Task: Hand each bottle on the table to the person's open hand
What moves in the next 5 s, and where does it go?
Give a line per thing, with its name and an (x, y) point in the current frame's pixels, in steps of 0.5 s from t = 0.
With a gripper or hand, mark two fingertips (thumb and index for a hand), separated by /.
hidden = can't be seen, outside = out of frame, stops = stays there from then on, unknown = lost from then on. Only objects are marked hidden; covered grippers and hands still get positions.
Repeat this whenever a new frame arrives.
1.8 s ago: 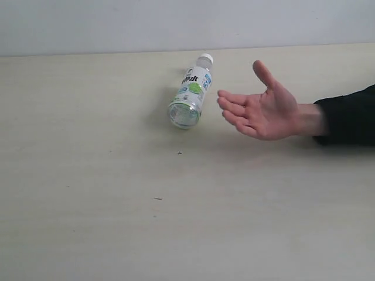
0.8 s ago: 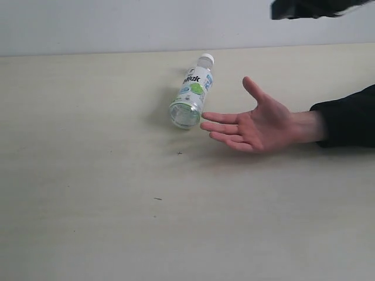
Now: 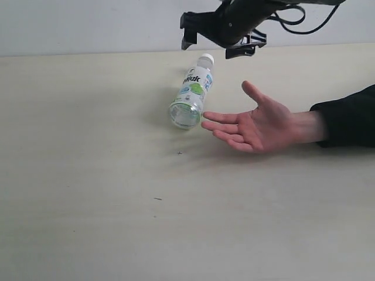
clear plastic bottle with lime label: (192, 93) (192, 93) (192, 93) (213, 77) (233, 61) (253, 46) (259, 92) (262, 119) (253, 122) (280, 92) (362, 12)
person's hand: (244, 83)/(204, 114) (244, 83)/(205, 115) (243, 85)/(205, 116) (244, 85)/(205, 115) (244, 84)/(205, 113) (244, 83)/(206, 112) (247, 83)/(207, 110) (249, 83)/(209, 107) (253, 82)/(211, 103) (255, 81)/(213, 102) outside
robot's right gripper: (186, 49)/(226, 58) (179, 62)/(218, 69) (176, 75)/(214, 81) (184, 86)/(208, 88) (181, 48)/(207, 49) (226, 38)/(255, 33) (235, 92)/(264, 88) (238, 112)/(266, 108) (230, 114)/(274, 107) (245, 61)/(292, 52) (360, 95)/(360, 95)

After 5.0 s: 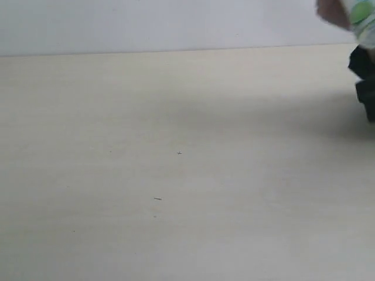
robot's right gripper: (360, 95)/(360, 95) outside outside outside outside outside outside outside stops

